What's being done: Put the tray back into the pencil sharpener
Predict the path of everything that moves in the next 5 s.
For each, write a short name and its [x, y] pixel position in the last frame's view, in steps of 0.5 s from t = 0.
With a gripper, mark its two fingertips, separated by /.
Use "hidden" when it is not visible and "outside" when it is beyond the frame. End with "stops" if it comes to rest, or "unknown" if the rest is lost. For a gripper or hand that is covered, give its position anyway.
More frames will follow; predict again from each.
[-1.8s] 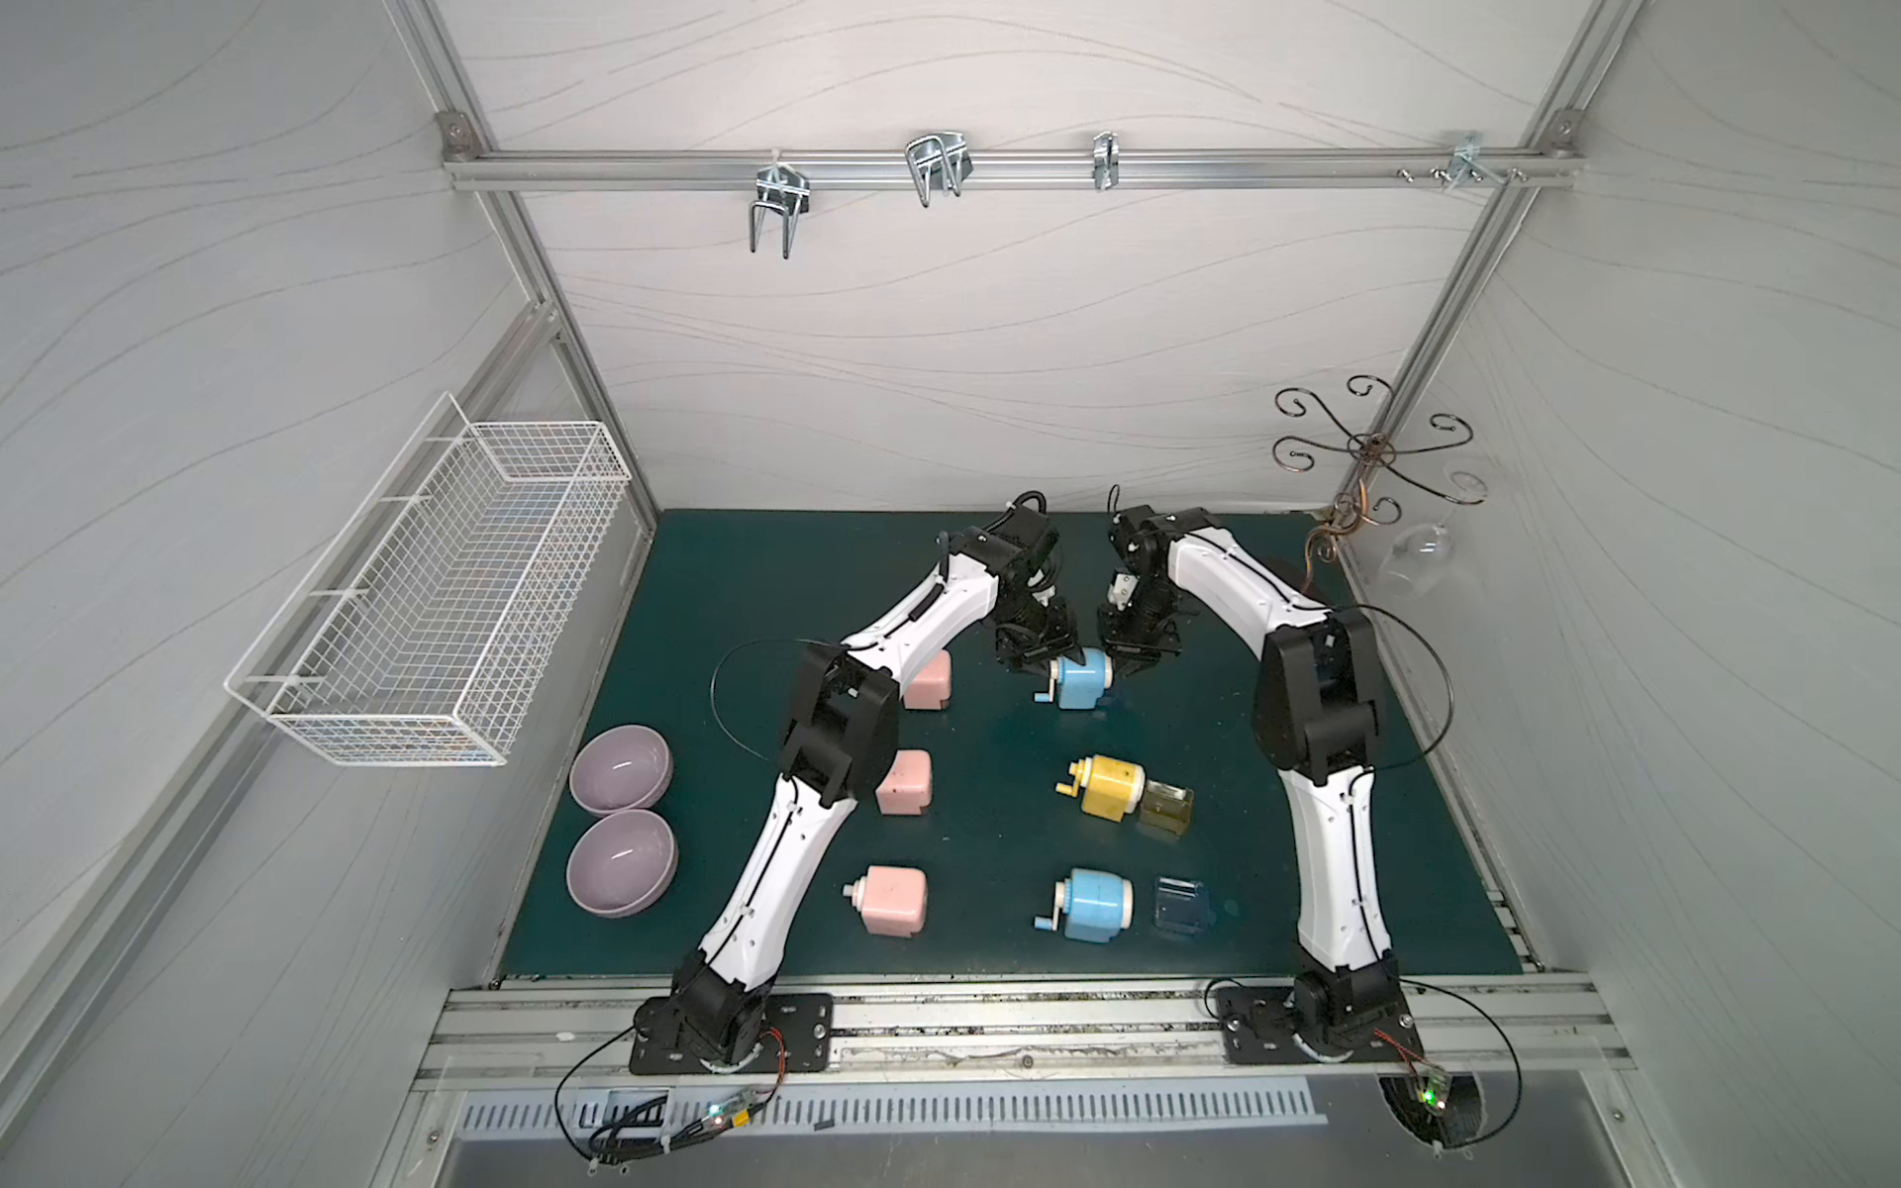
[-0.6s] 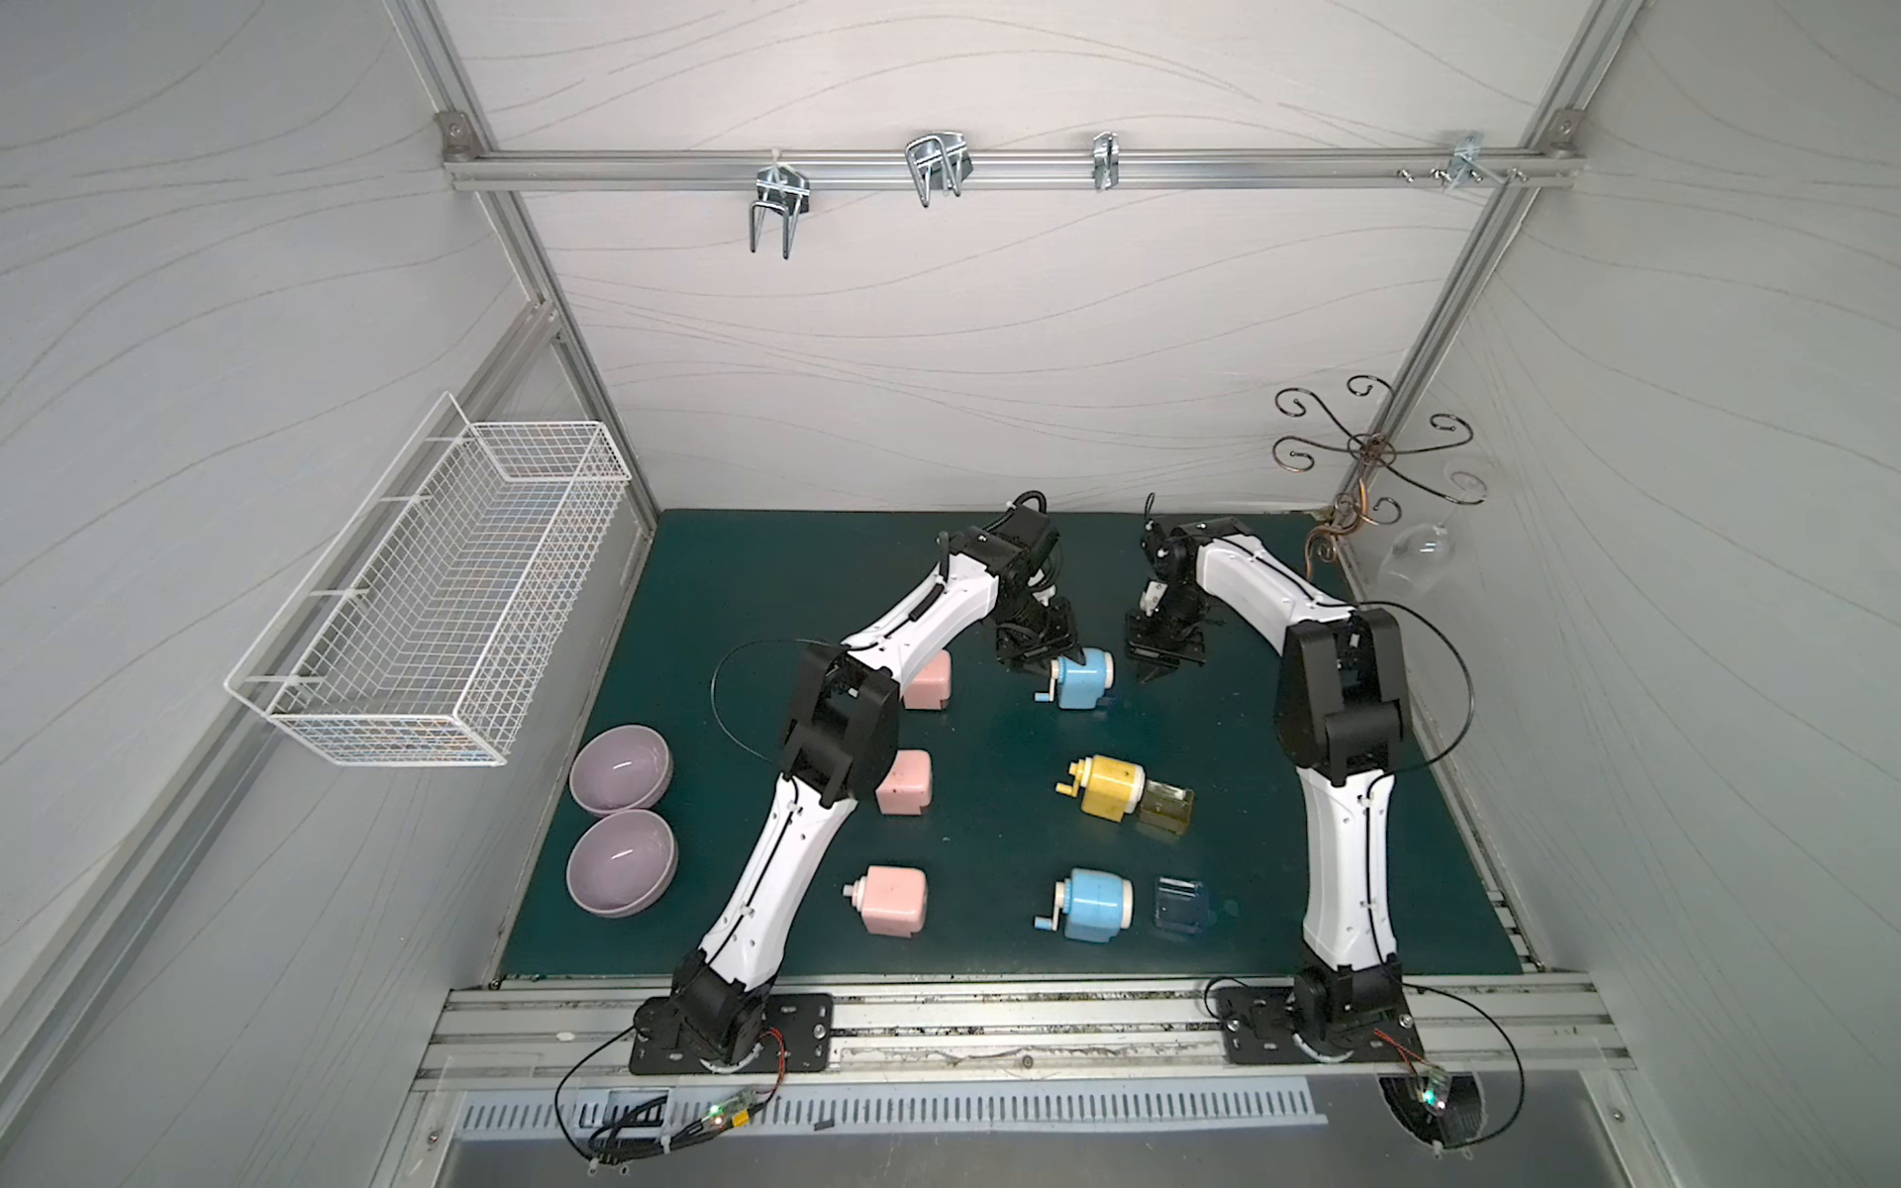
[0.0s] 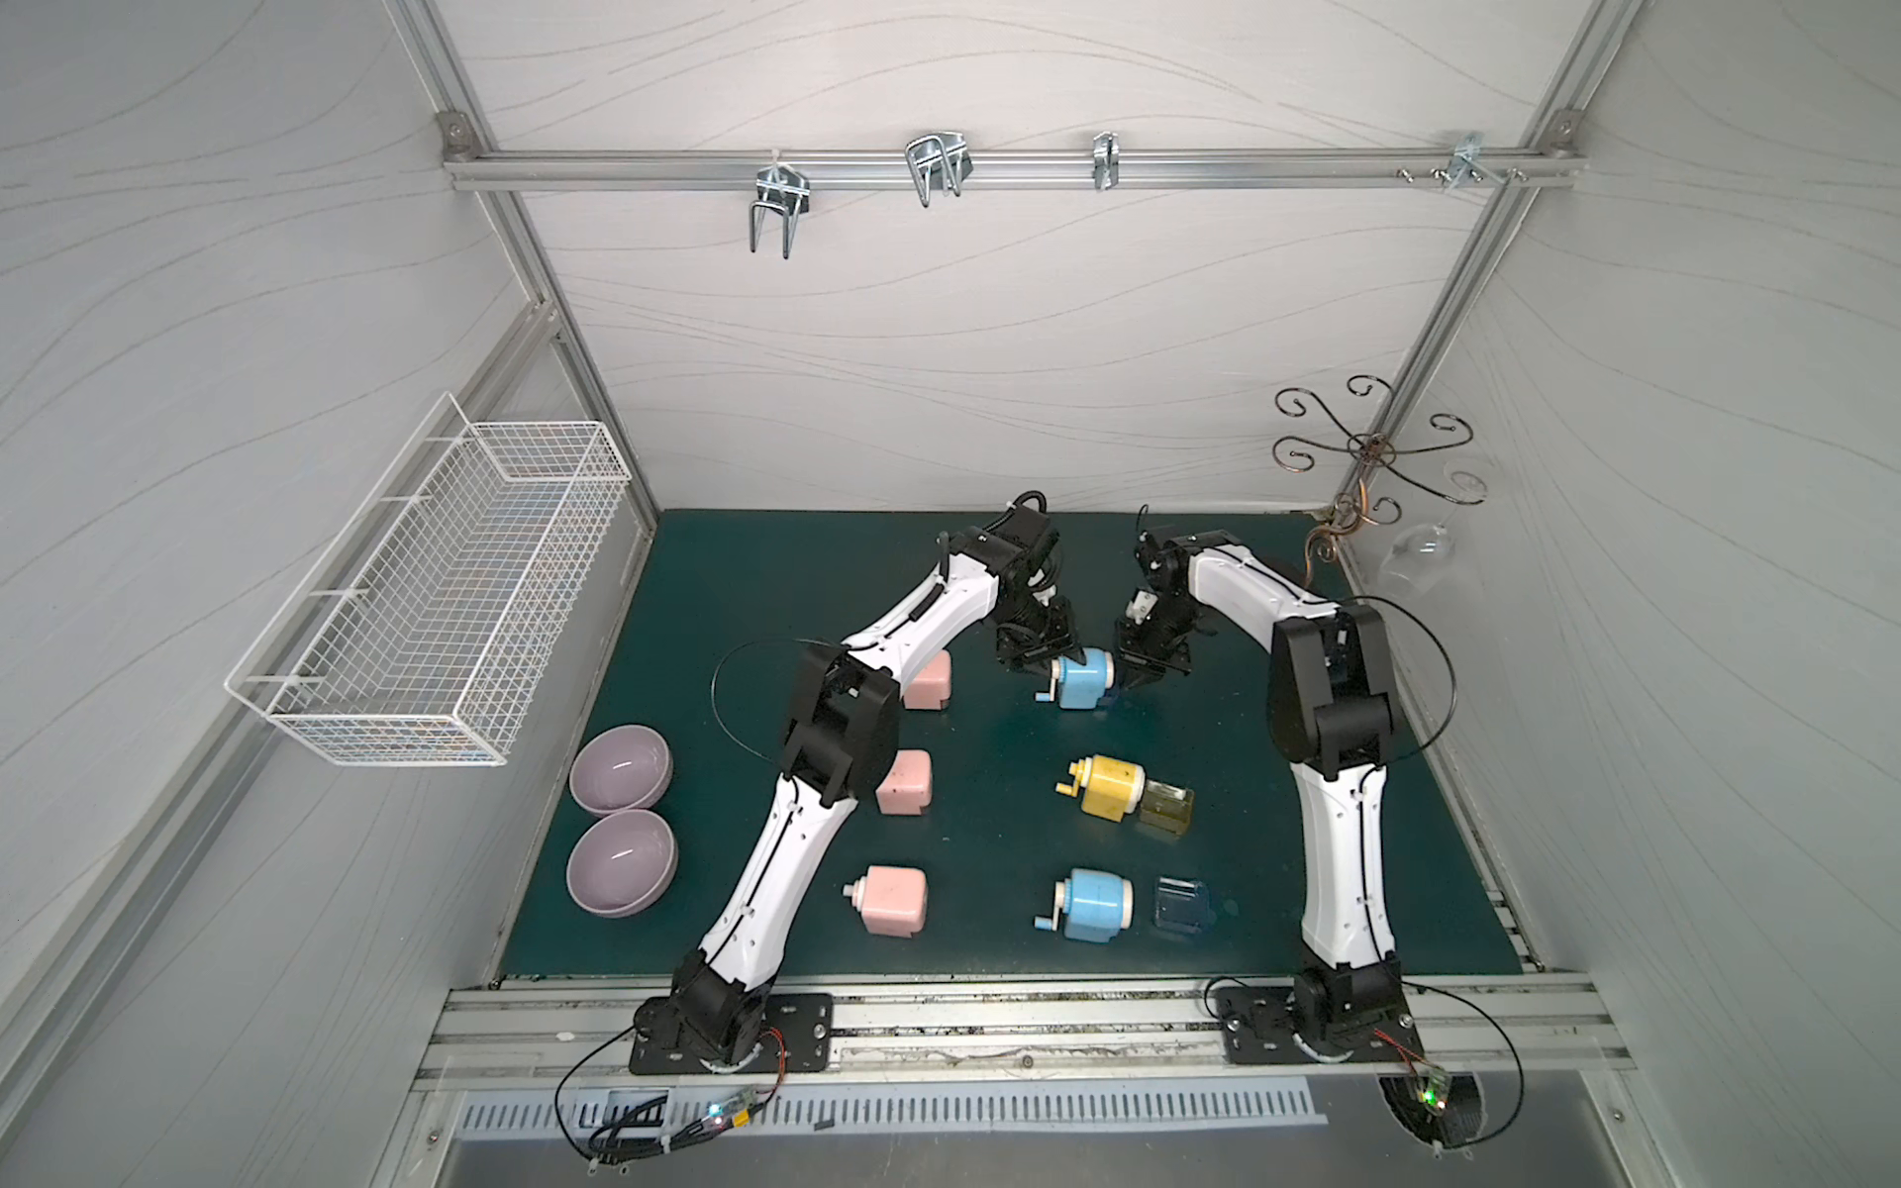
left gripper: [1051, 677]/[1078, 653] [1054, 677]/[1081, 653] [1054, 677]/[1081, 653] [1054, 677]/[1081, 653] [1054, 677]/[1081, 653] [1056, 677]/[1084, 653] [1058, 677]/[1087, 653] [1058, 677]/[1087, 653] [1036, 699]/[1065, 676] [991, 751]/[1021, 732] [988, 758]/[1019, 740]
right gripper: [1117, 680]/[1126, 686] [1111, 683]/[1120, 689] [1111, 682]/[1120, 688] [1114, 672]/[1125, 680] [1117, 662]/[1129, 671] [1131, 665]/[1143, 672] [1146, 668]/[1158, 674] [1149, 668]/[1161, 674] [1169, 707]/[1182, 715] [1200, 782]/[1216, 794] [1192, 791]/[1209, 803]

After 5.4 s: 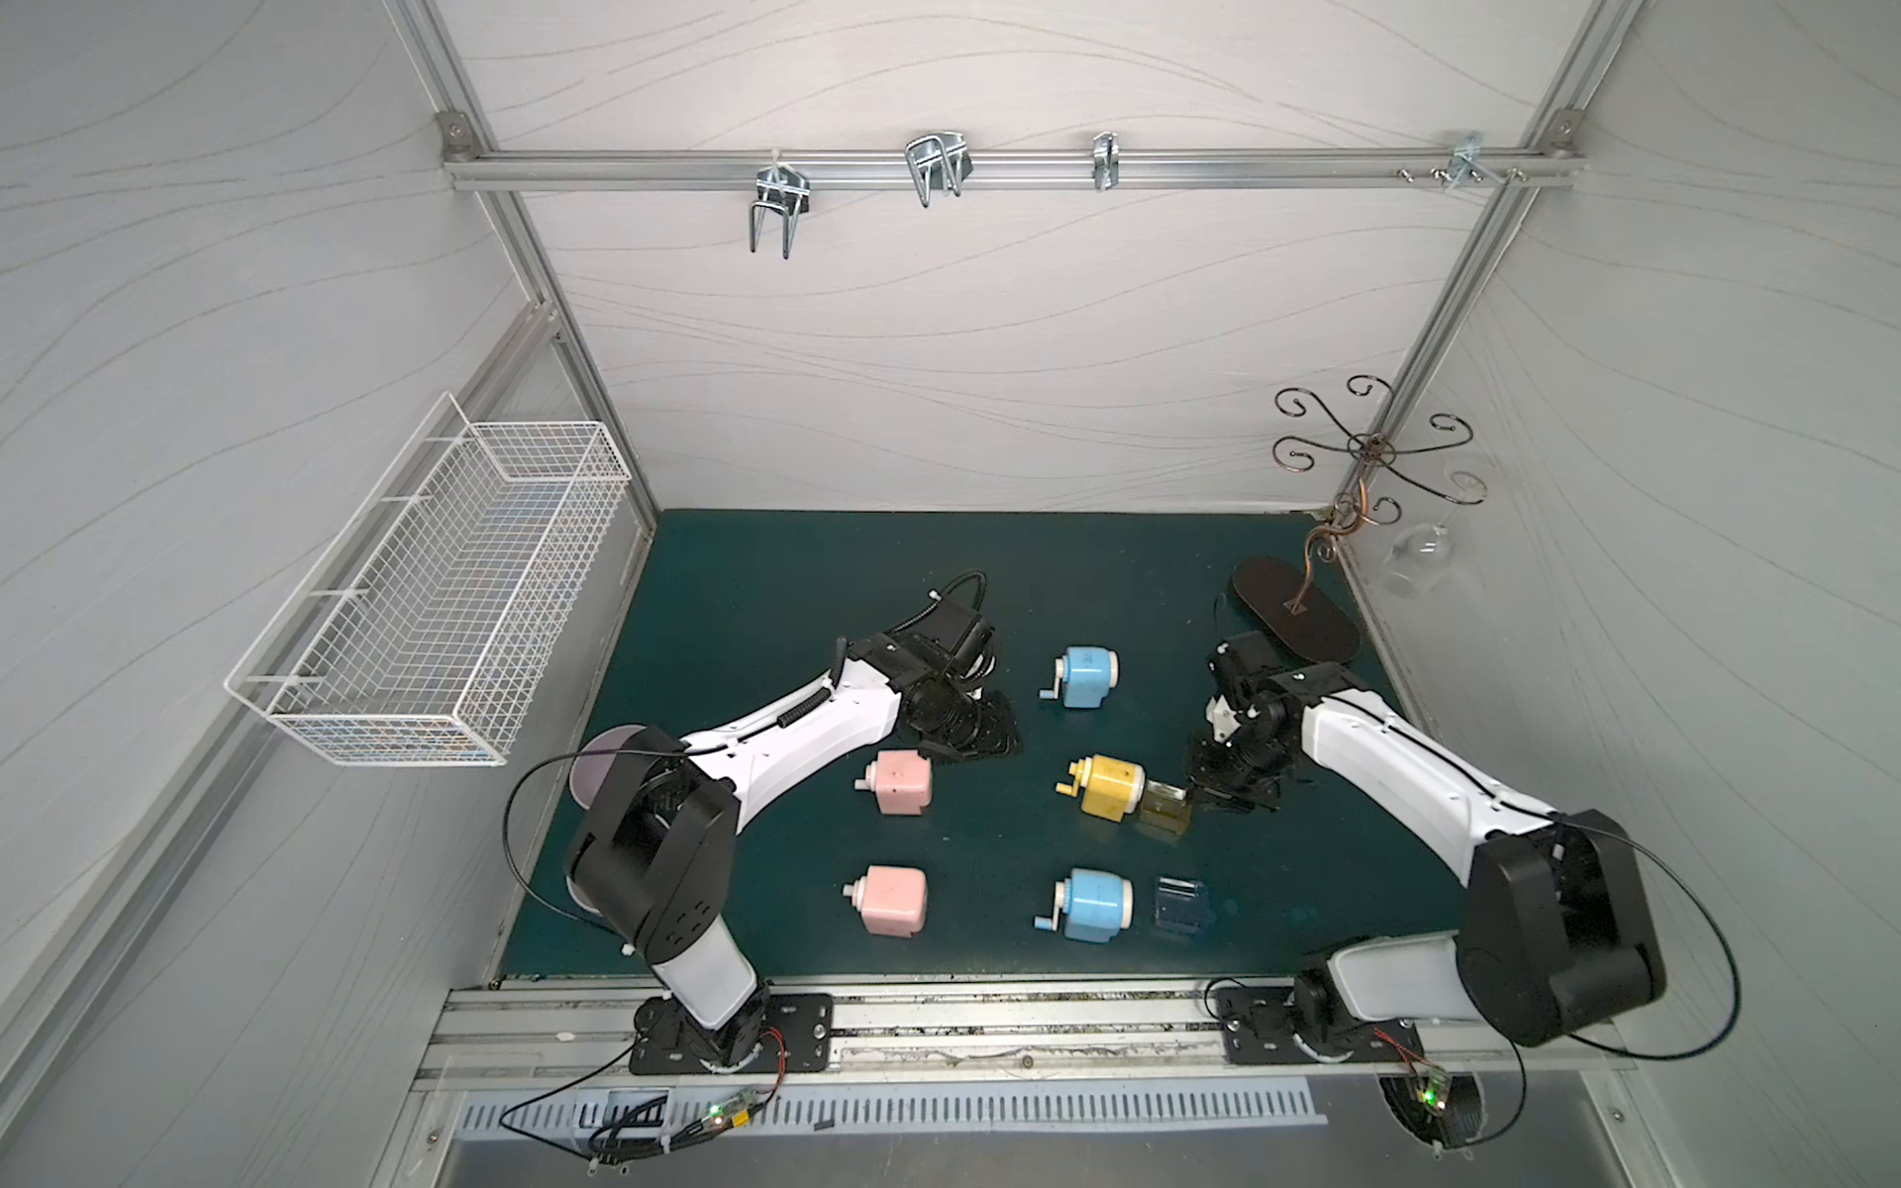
left gripper: [986, 760]/[1019, 742] [988, 760]/[1021, 742] [989, 760]/[1022, 742] [989, 760]/[1022, 742] [992, 761]/[1024, 743] [1029, 765]/[1062, 748] [1065, 764]/[1095, 744] [1079, 770]/[1109, 752] stops

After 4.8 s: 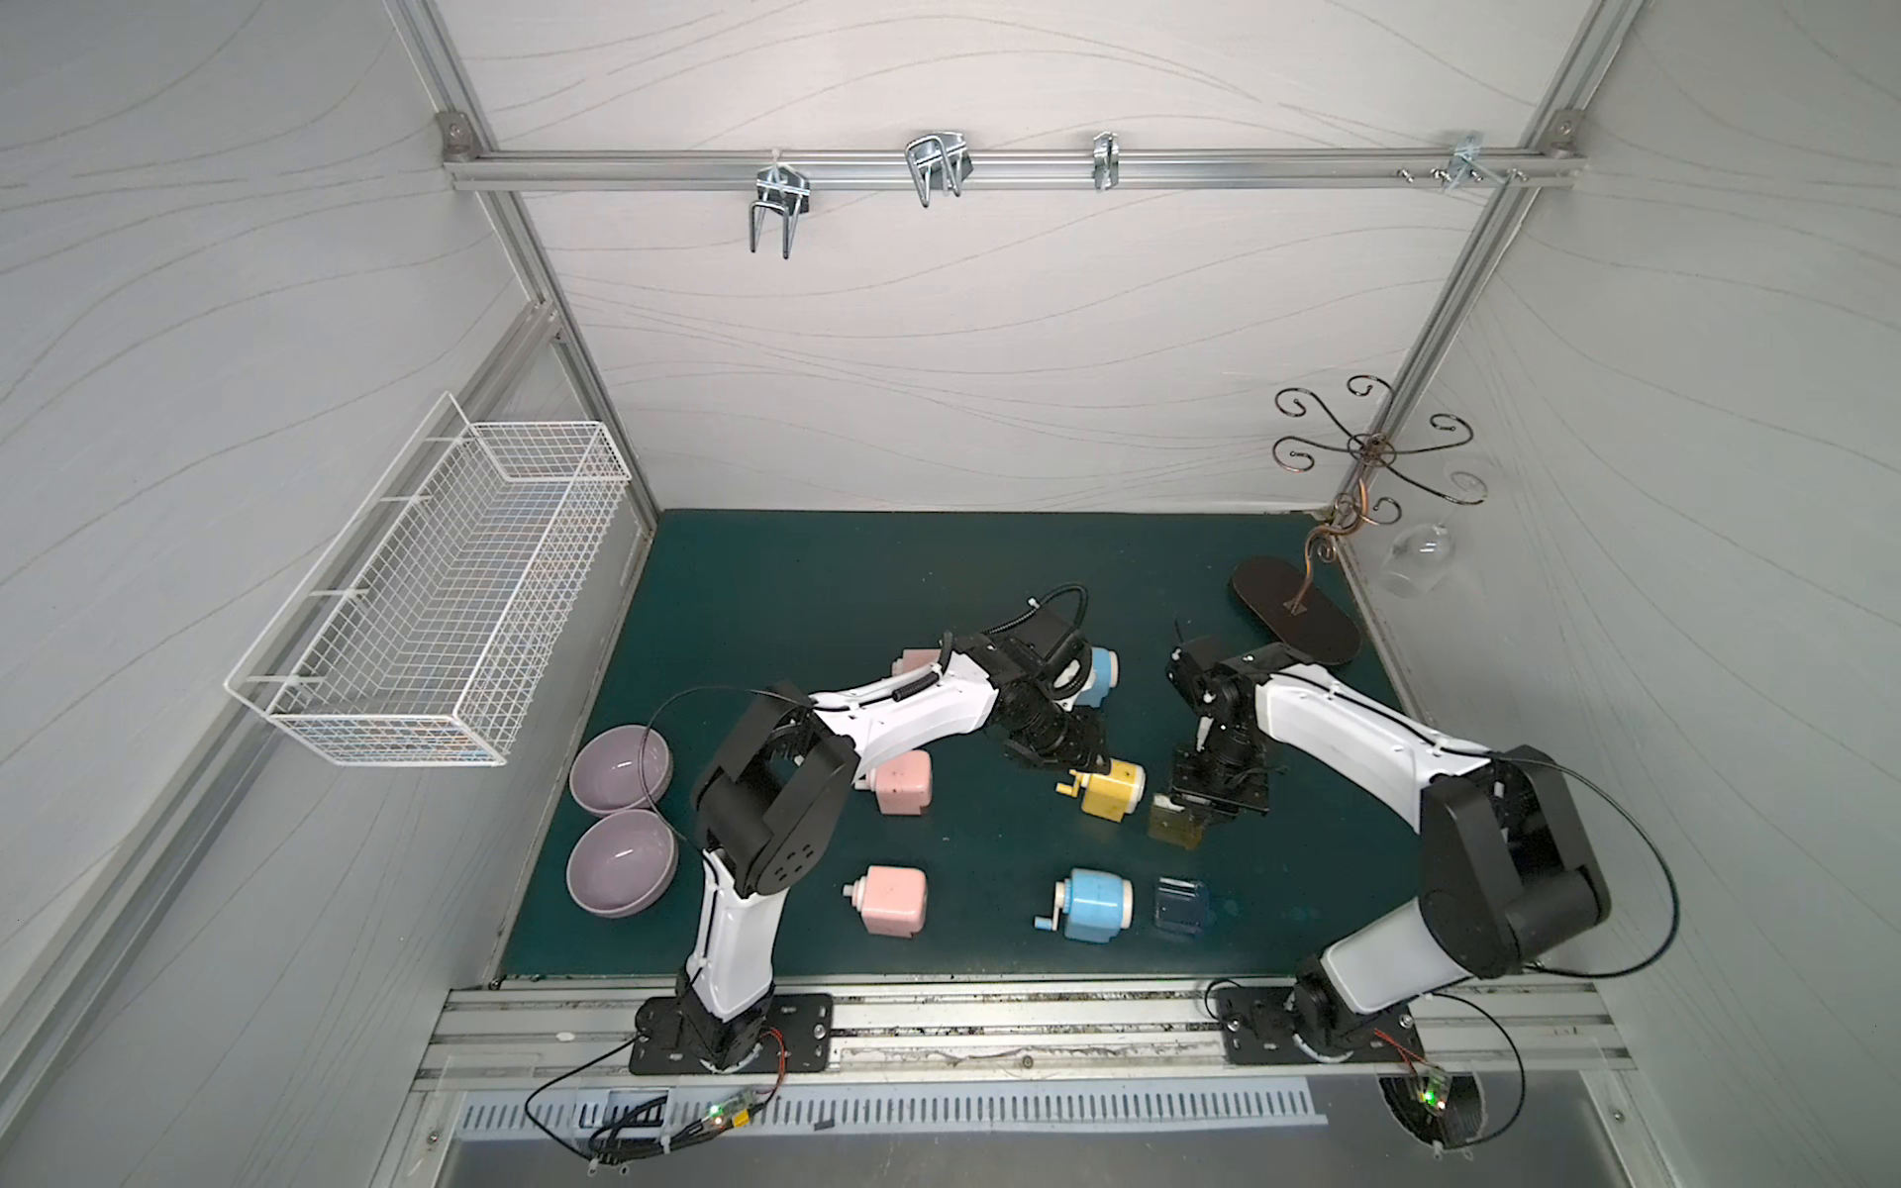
translucent yellow tray: [1176, 823] [1166, 818] [1162, 814] [1157, 809] [1153, 805] [1150, 802] [1142, 799] [1131, 798] stops
right gripper: [1188, 811]/[1197, 817] [1178, 806]/[1187, 812] [1174, 802]/[1183, 808] [1169, 797]/[1178, 803] [1165, 793]/[1174, 799] [1161, 790]/[1170, 796] [1154, 788]/[1163, 793] [1143, 786]/[1152, 792] [1132, 784]/[1141, 790] stops

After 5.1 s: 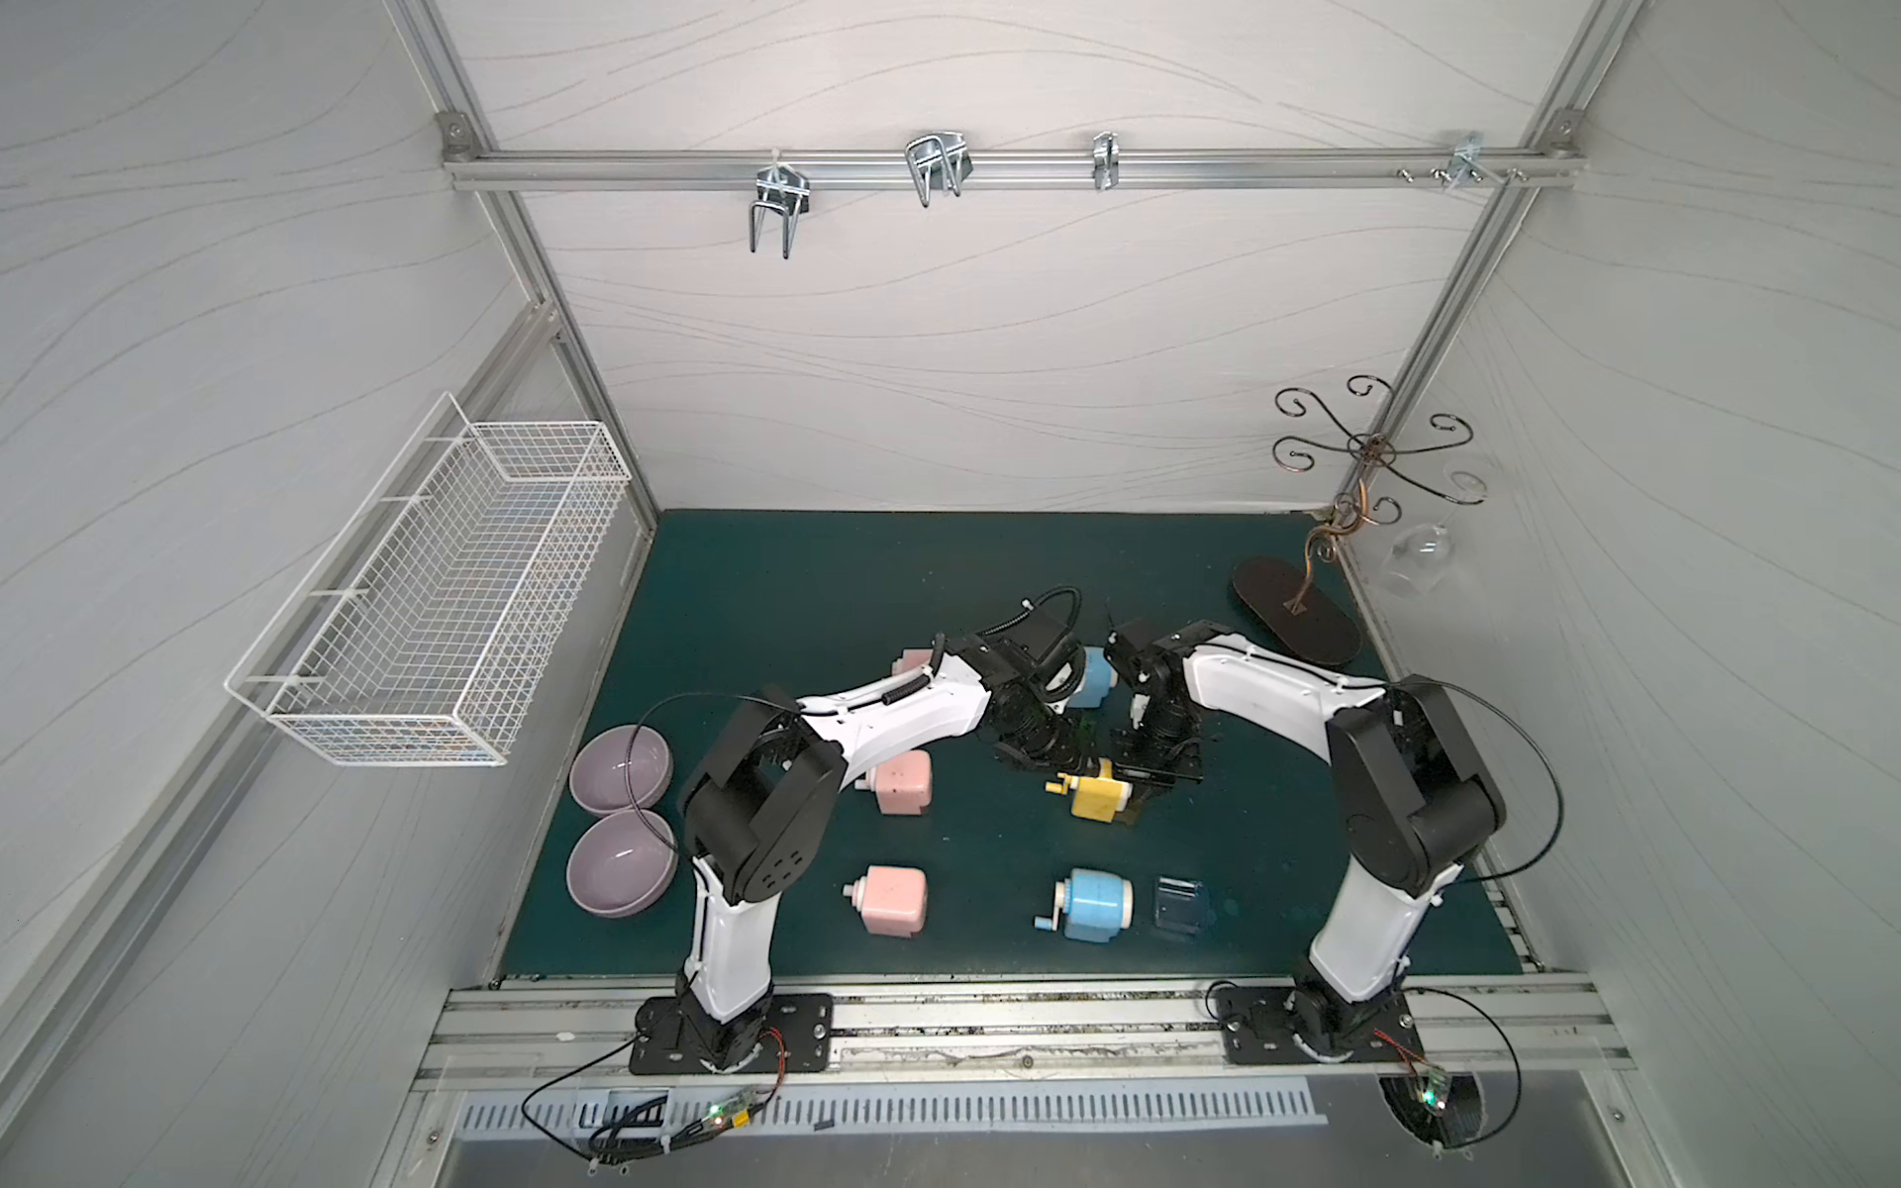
left gripper: [1069, 781]/[1099, 766] [1069, 781]/[1102, 766] [1072, 781]/[1103, 766] [1074, 781]/[1105, 766] [1078, 781]/[1108, 766] [1081, 781]/[1111, 766] [1081, 781]/[1111, 766] [1078, 781]/[1108, 766] [1081, 781]/[1110, 766] [1065, 778]/[1096, 760] [1028, 787]/[1060, 769]
right gripper: [1126, 781]/[1144, 790] [1128, 778]/[1146, 787] [1145, 780]/[1161, 789] [1164, 783]/[1177, 792] [1157, 795]/[1166, 801] [1137, 796]/[1146, 802] [1135, 789]/[1144, 795] [1142, 781]/[1151, 787] [1159, 778]/[1168, 784] [1168, 784]/[1178, 791] [1183, 795]/[1197, 806]

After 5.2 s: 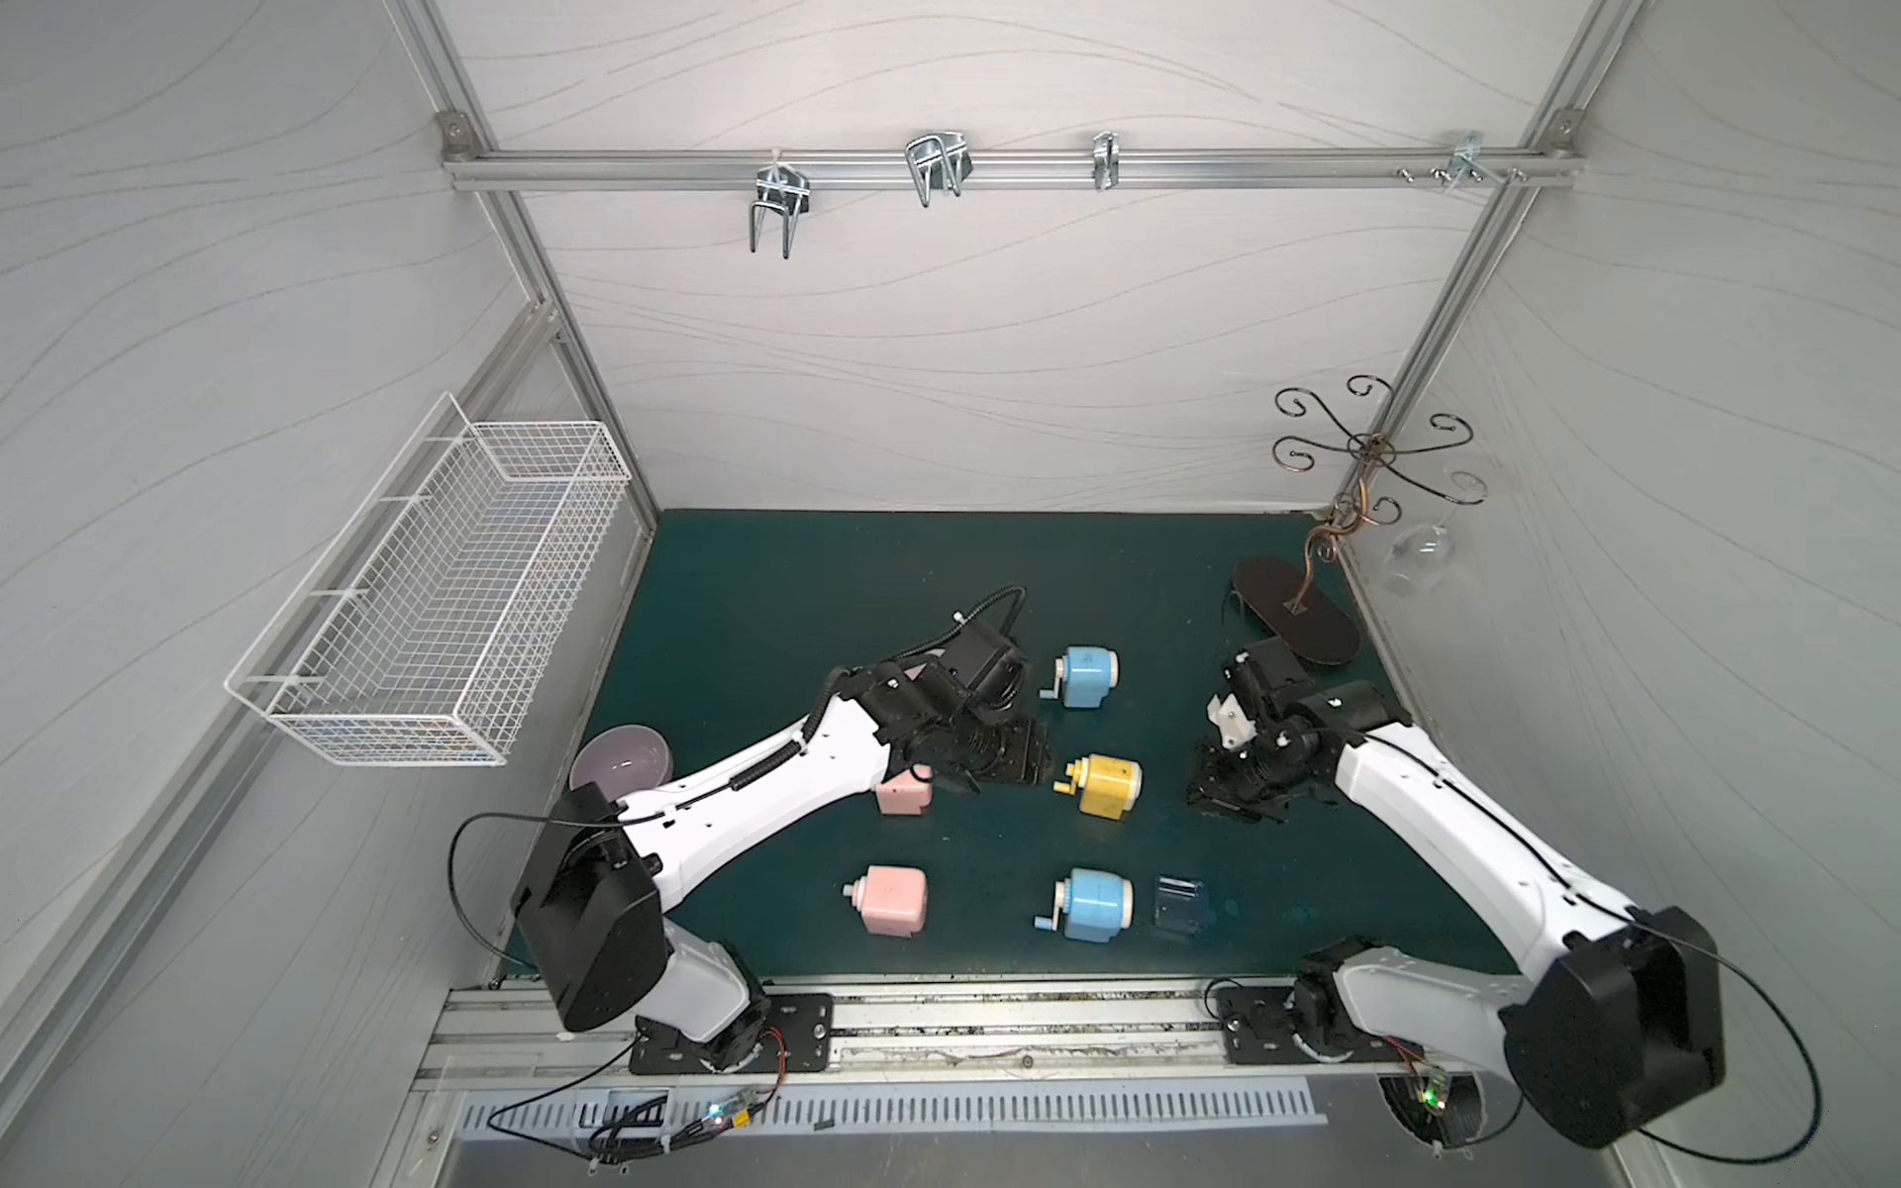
left gripper: [1016, 790]/[1049, 772] [1022, 873]/[1052, 849] [1037, 886]/[1067, 862] [1043, 890]/[1072, 866] [1043, 891]/[1072, 867] [1043, 893]/[1072, 869] [1059, 906]/[1086, 875] [1067, 911]/[1093, 878] stops
right gripper: [1188, 799]/[1203, 811] [1185, 872]/[1203, 884] [1192, 895]/[1210, 907] [1190, 900]/[1208, 912] [1192, 900]/[1204, 908] [1196, 891]/[1205, 897] [1202, 902]/[1211, 908] [1194, 908]/[1203, 914] [1183, 910]/[1192, 916] [1173, 912]/[1182, 918] [1164, 912]/[1173, 918]

